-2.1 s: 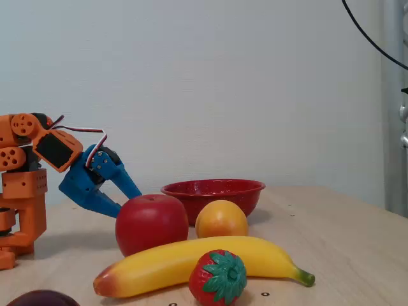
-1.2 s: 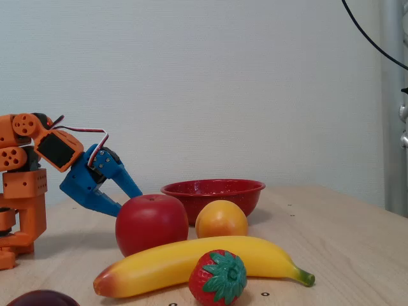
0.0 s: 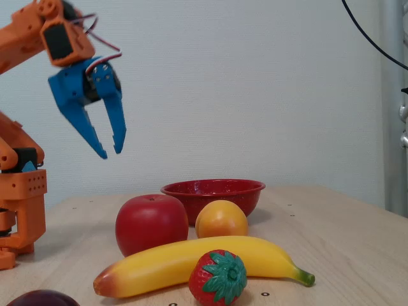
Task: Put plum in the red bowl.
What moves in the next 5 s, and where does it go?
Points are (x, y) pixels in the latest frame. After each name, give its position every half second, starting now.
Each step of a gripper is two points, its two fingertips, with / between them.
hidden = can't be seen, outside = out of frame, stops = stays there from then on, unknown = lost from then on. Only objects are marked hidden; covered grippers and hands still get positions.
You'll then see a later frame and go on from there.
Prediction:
blue robot gripper: (105, 158)/(119, 153) (108, 151)/(125, 147) (49, 196)/(74, 194) (8, 232)/(90, 212) (0, 276)/(126, 225) (0, 305)/(134, 259) (0, 305)/(157, 294) (0, 305)/(175, 301) (0, 305)/(166, 302) (0, 305)/(149, 305) (0, 305)/(133, 305)

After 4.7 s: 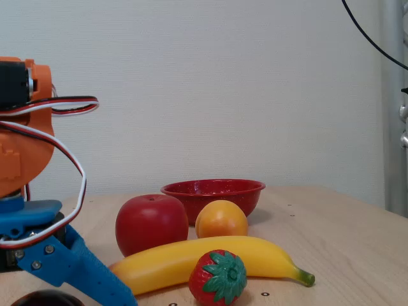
dark purple plum: (48, 302) (47, 302) (47, 302) (42, 300) (111, 179) (184, 62) (201, 91) (200, 142) (206, 178) (211, 201) (212, 201)
blue robot gripper: (0, 305)/(142, 305) (0, 305)/(127, 305) (0, 305)/(113, 305) (0, 305)/(106, 305) (82, 197)/(164, 181) (170, 92)/(224, 59) (197, 116)/(226, 81) (195, 162)/(218, 135) (197, 194)/(222, 174) (204, 186)/(225, 173) (212, 133)/(221, 125)

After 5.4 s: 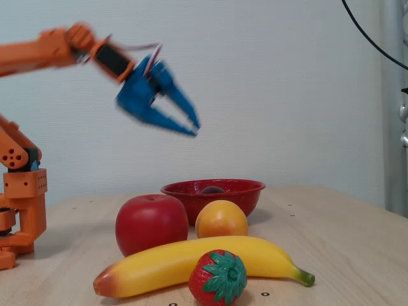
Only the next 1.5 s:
blue robot gripper: (196, 135)/(199, 128) (171, 184)/(173, 177) (151, 209)/(155, 198) (139, 222)/(146, 208)

